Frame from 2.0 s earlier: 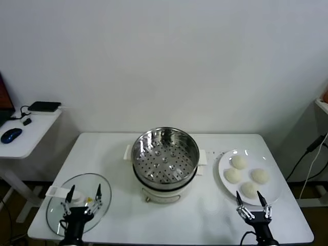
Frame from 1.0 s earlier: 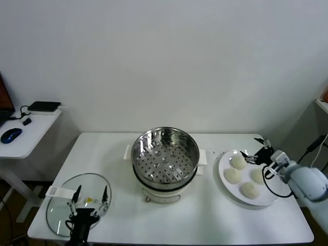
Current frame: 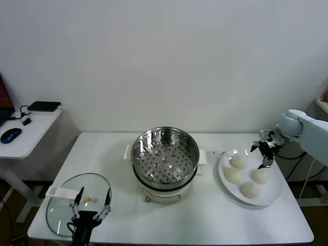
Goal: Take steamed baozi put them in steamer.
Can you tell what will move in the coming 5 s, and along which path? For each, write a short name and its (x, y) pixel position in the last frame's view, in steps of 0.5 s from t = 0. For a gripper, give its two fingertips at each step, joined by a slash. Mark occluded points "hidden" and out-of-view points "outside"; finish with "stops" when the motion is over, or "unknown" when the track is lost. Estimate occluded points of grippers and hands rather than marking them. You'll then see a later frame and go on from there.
white baozi: (239, 162) (239, 162) (239, 162) (233, 151) (228, 139) (222, 128) (203, 133) (183, 138) (164, 142) (164, 146) (164, 146)
robot's right gripper: (252, 151)/(259, 168) (244, 153)/(250, 169) (241, 152)/(246, 168) (240, 155)/(244, 167) (239, 147)/(243, 159) (207, 115)/(214, 126) (167, 125)/(180, 132) (158, 133)/(172, 137) (159, 138)/(172, 141) (157, 136)/(175, 141) (178, 121)/(196, 130)

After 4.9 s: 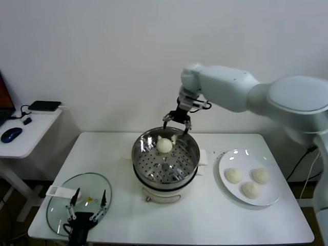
white baozi: (233, 175) (233, 175) (233, 175) (233, 175) (233, 175) (232, 175) (231, 166) (212, 151) (182, 146) (152, 151) (150, 155)
robot's right gripper: (170, 124)/(189, 131) (210, 126)/(227, 140) (233, 145)/(241, 163) (235, 160)/(240, 178) (233, 163)/(238, 179) (233, 165)/(236, 178) (233, 159)/(236, 171) (211, 136)/(214, 149) (172, 133)/(174, 147) (151, 142)/(153, 155) (149, 145)/(151, 158)

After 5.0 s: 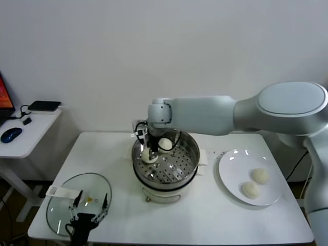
white baozi: (250, 190) (250, 190) (250, 190) (250, 190) (250, 190) (250, 190) (250, 189) (249, 184) (233, 157) (190, 145) (172, 162)
robot's right gripper: (149, 145)/(151, 158) (156, 137)/(160, 155) (205, 131)/(212, 148) (247, 150)/(255, 168) (254, 169)/(263, 187) (251, 177)/(258, 195) (249, 180)/(256, 195) (247, 177)/(254, 190) (227, 145)/(236, 158) (183, 137)/(198, 148) (164, 157)/(180, 163)

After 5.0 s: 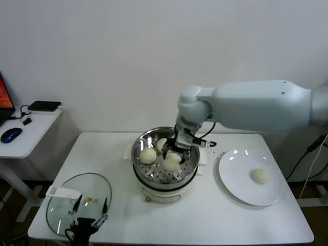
white baozi: (172, 162) (166, 169) (162, 173) stops
white baozi: (260, 176) (260, 176) (260, 176) (260, 176) (260, 176) (260, 176) (260, 176) (259, 176) (256, 163) (226, 134) (191, 137)
robot's left gripper: (82, 192)/(106, 194) (82, 192)/(106, 195) (81, 192)/(106, 195) (84, 191)/(108, 194) (86, 194)/(109, 197) (86, 196)/(109, 199) (86, 197)/(110, 200) (85, 196)/(109, 199) (84, 196)/(108, 199) (84, 193)/(107, 196) (83, 193)/(106, 196)
robot's right gripper: (164, 157)/(180, 163) (156, 168)/(172, 172) (159, 155)/(179, 163) (212, 131)/(227, 147) (248, 145)/(259, 162) (257, 160)/(266, 176) (260, 165)/(268, 181) (260, 168)/(265, 179) (256, 157)/(261, 167) (227, 128)/(231, 139) (192, 129)/(196, 141)

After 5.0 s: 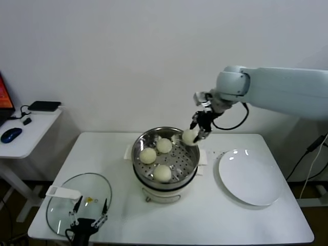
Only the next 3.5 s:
white baozi: (191, 137) (185, 151) (182, 158) stops
robot's right gripper: (192, 129)/(196, 141) (185, 144)/(188, 157) (182, 147)/(187, 162) (180, 128)/(182, 147) (185, 109)/(178, 128) (201, 102)/(184, 115) (233, 159)/(214, 164) (246, 177)/(226, 179)

